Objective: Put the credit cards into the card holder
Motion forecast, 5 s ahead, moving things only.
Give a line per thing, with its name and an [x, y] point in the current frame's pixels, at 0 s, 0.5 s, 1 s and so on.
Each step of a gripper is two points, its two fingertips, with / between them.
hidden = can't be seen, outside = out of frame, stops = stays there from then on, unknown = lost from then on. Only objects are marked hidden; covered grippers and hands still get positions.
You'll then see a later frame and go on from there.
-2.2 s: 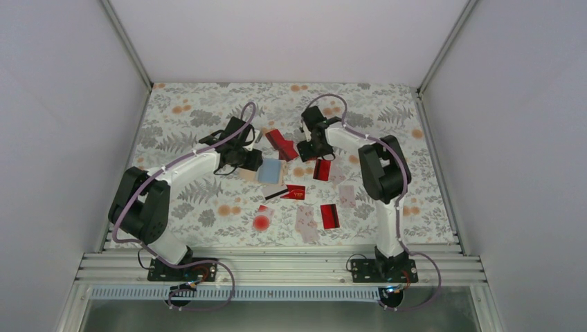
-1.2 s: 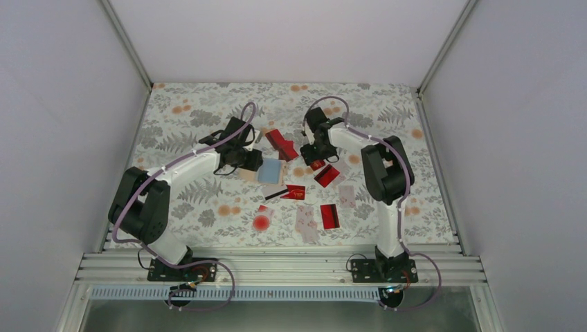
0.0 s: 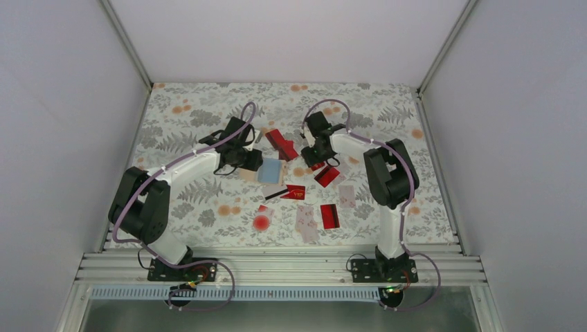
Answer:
robot's left gripper: [251, 160]/[262, 162] [252, 157]/[263, 159] [258, 145]/[268, 147] [259, 145]/[269, 146] [257, 150]/[268, 152] stops
robot's right gripper: [307, 162]/[319, 157] [309, 163]/[322, 157] [308, 162]/[325, 156] [311, 160]/[338, 165] [316, 175]/[341, 185] [322, 175]/[343, 185] [321, 170]/[342, 179] [320, 169]/[342, 178] [325, 173]/[343, 179] [330, 175]/[350, 178] [321, 165]/[346, 174]

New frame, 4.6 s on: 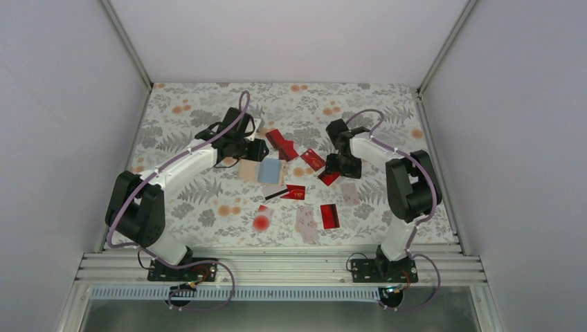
robot's right gripper: [331, 173]/[351, 176] [321, 164]/[345, 176] [323, 170]/[344, 183] [322, 170]/[340, 181] [323, 172]/[338, 181] [324, 173]/[338, 180] [324, 175]/[341, 180] [321, 169]/[342, 176] [322, 172]/[340, 178] [322, 173]/[337, 177] [320, 175]/[334, 177]

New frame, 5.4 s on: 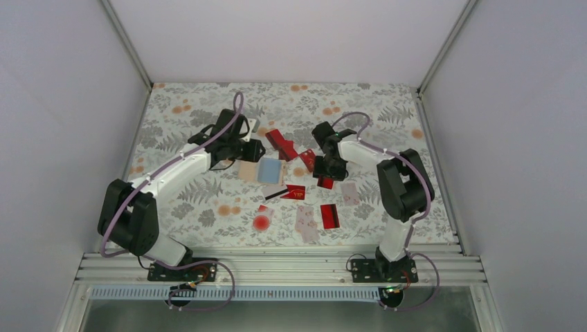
robot's right gripper: [317, 177]/[333, 179] [313, 176]/[339, 181] [314, 181]/[334, 187] [317, 183]/[332, 187] [316, 189]/[332, 192] [313, 189]/[337, 193] [311, 180]/[333, 183] [314, 182]/[333, 186] stops

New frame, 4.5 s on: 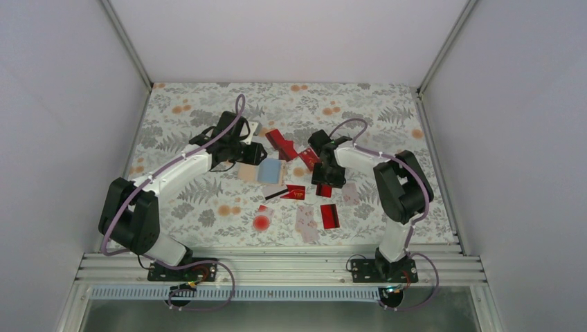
robot's right gripper: [318, 184]/[333, 187] [317, 183]/[332, 186] [314, 183]/[334, 186] [314, 194]/[339, 195] [321, 199]/[346, 200] [312, 180]/[335, 183] [313, 179]/[335, 183] [315, 180]/[333, 184] [315, 182]/[335, 184] [318, 183]/[339, 185] [321, 185]/[337, 187]

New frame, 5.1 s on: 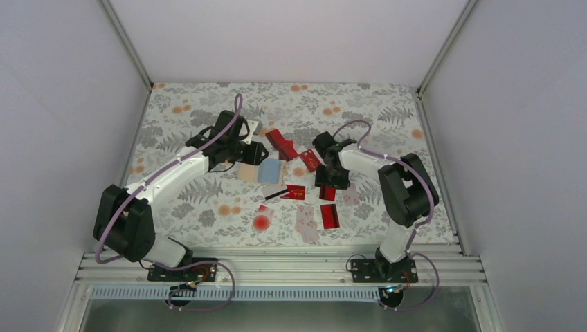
robot's left gripper: [257, 152]/[268, 154] [257, 152]/[268, 154] [257, 152]/[267, 154] [258, 152]/[268, 154] [260, 152]/[270, 155] [260, 149]/[270, 152] [258, 151]/[268, 153] [259, 148]/[269, 150] [260, 146]/[270, 149] [261, 144]/[272, 146] [253, 139]/[267, 139]
robot's right gripper: [321, 185]/[337, 187] [321, 187]/[337, 189] [321, 187]/[336, 189] [321, 185]/[336, 186] [321, 181]/[337, 183] [302, 158]/[327, 153] [301, 158]/[319, 152] [306, 160]/[321, 155] [308, 159]/[320, 156] [304, 160]/[318, 157] [284, 140]/[307, 136]

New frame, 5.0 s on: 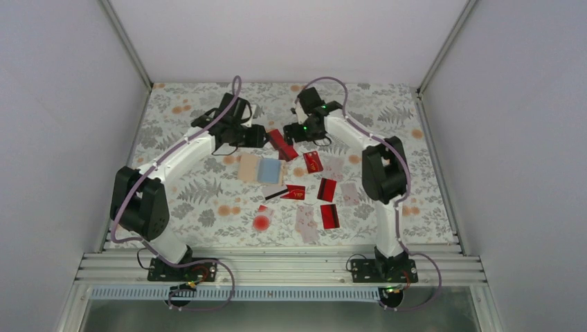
dark red card: [276, 139] [276, 139] [276, 139] hidden hidden [271, 130] [277, 112] [278, 105] stops
robot's left gripper: [255, 139]/[268, 139] [237, 147]/[254, 145] [237, 147]/[253, 146] [237, 147]/[253, 146] [237, 147]/[253, 145] [238, 138]/[254, 136] [248, 129]/[264, 129] [260, 120]/[274, 124] [265, 118]/[274, 119] [267, 114]/[276, 115] [272, 111]/[278, 112]
robot's right gripper: [285, 141]/[308, 137] [268, 137]/[289, 128] [269, 144]/[282, 137] [270, 147]/[286, 139] [272, 146]/[284, 140] [269, 141]/[282, 136] [272, 113]/[287, 115] [273, 102]/[287, 109] stops

